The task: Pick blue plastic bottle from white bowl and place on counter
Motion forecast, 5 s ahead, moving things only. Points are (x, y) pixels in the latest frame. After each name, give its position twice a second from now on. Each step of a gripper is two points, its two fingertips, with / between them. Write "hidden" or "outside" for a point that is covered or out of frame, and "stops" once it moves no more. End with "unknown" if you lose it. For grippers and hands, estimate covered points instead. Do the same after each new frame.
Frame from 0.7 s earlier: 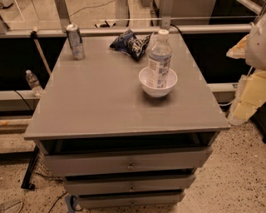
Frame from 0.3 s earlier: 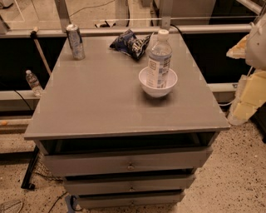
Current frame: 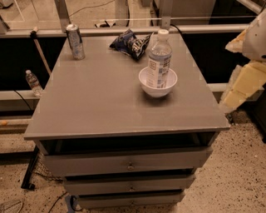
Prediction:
clear plastic bottle with blue label: (160, 62) (160, 62) (160, 62) (160, 62) (160, 62) (160, 62) (159, 62) (159, 62) (158, 57) (155, 48) (149, 33)
robot gripper with yellow fingers: (224, 110)/(227, 47) (205, 91)/(218, 41) (195, 85)/(212, 38) (185, 83)/(203, 39) (169, 80)/(188, 38) (153, 77)/(173, 38) (147, 72)/(164, 42) (147, 67)/(157, 48) (147, 61)/(154, 45) (145, 51)/(152, 36) (140, 39)/(146, 23)

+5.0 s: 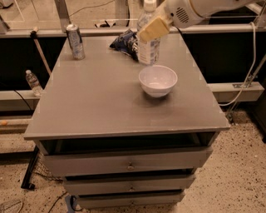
clear plastic bottle with blue label: (149, 33) (131, 36) (116, 45) (106, 54) (101, 59) (98, 62) (95, 66) (92, 67) stops
robot gripper with yellow fingers: (140, 39)/(146, 23) (123, 41)/(129, 25) (108, 49)/(115, 33) (99, 57)/(105, 41) (93, 62)/(100, 46) (90, 65)/(97, 49) (87, 68)/(94, 52) (84, 70)/(91, 54) (83, 70)/(90, 54) (82, 71)/(89, 54) (83, 78)/(91, 44)

